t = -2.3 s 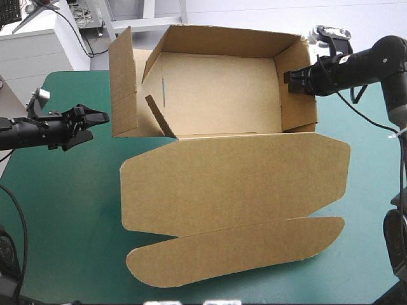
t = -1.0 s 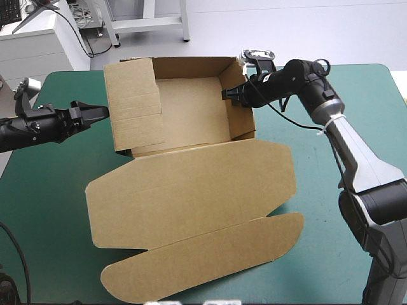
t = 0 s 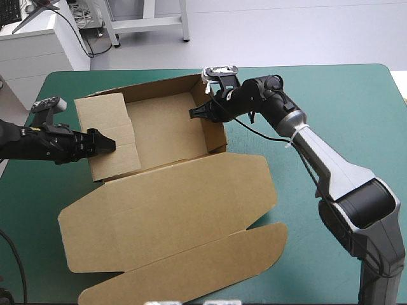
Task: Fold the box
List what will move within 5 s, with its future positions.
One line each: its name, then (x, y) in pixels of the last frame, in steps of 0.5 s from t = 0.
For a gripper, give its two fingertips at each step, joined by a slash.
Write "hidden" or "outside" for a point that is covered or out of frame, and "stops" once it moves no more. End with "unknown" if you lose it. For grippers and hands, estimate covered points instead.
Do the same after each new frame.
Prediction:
brown cardboard box: (170, 193) (173, 198) (176, 199) (185, 194) (212, 196) (218, 199) stops
left gripper: (115, 144)/(114, 148) (119, 154)/(115, 157) (115, 155)/(111, 157) (134, 139)/(129, 140) (163, 142)/(159, 143) (168, 148)/(163, 148) (176, 150)/(163, 150) (184, 150)/(160, 149) (188, 135)/(162, 133) (181, 103)/(160, 102) (130, 75)/(110, 77)
right gripper: (208, 118)/(212, 119) (209, 123)/(213, 123) (217, 126)/(222, 127) (237, 128)/(241, 128) (260, 132)/(265, 132) (263, 138)/(267, 137) (259, 139)/(270, 138) (253, 140)/(273, 137) (251, 131)/(274, 128) (254, 115)/(276, 112) (262, 102)/(282, 99)

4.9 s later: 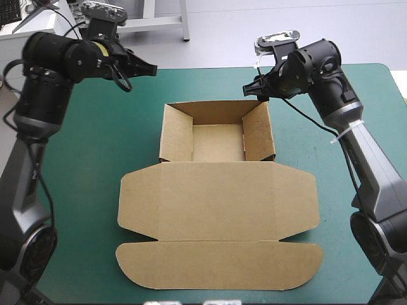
brown cardboard box: (219, 198) (219, 198) (219, 198) (217, 200) (221, 197) (279, 174) (317, 171) (346, 176) (350, 176) stops
left gripper: (132, 67)/(113, 69) (106, 146)/(87, 146) (86, 221)/(67, 221) (89, 245)/(71, 246) (90, 248)/(71, 248) (87, 260)/(69, 260) (87, 265)/(69, 265) stops
right gripper: (262, 100)/(282, 97) (258, 118)/(280, 116) (254, 134)/(277, 133) (258, 138)/(268, 137) (265, 136)/(270, 135) (331, 117)/(336, 117) outside outside outside (376, 104)/(397, 121) (354, 203)/(374, 208)

